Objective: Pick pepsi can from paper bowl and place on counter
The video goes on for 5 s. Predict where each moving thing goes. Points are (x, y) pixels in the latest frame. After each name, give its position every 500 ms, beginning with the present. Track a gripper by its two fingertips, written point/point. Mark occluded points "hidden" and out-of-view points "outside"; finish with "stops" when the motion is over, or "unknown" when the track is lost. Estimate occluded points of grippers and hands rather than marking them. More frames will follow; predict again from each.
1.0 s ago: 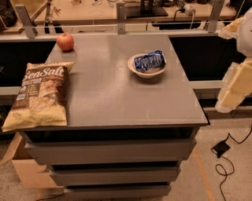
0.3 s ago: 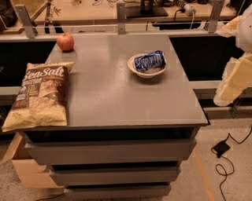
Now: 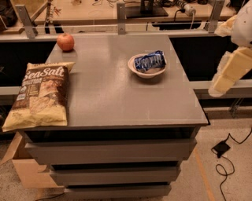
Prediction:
robot gripper: (216, 32)/(214, 93) (208, 34)/(203, 84) (199, 35)/(193, 79) (190, 36)/(184, 75) (182, 36)/(175, 72) (173, 38)/(168, 72) (167, 40)/(163, 73) (162, 41)/(159, 74) (159, 42)/(157, 74) (154, 50)/(153, 70) (152, 53)/(152, 68)

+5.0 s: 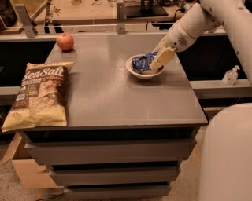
blue pepsi can: (147, 62) (146, 59) (145, 53) (149, 53) (154, 60) (161, 70) (164, 79) (165, 87) (163, 91) stops
robot gripper: (152, 53)/(152, 68) (151, 50)/(151, 65) (150, 42)/(151, 59) (154, 41)/(155, 60) (160, 48)/(161, 67) (167, 59)/(168, 78) (170, 69)/(170, 87) (171, 77)/(171, 95) (169, 83)/(169, 100) stops

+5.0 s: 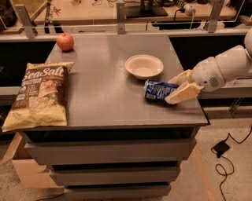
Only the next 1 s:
blue pepsi can: (162, 91) (162, 93) (161, 98)
robot gripper: (168, 83)/(167, 100) (169, 79)/(169, 102) (175, 68)/(174, 108)

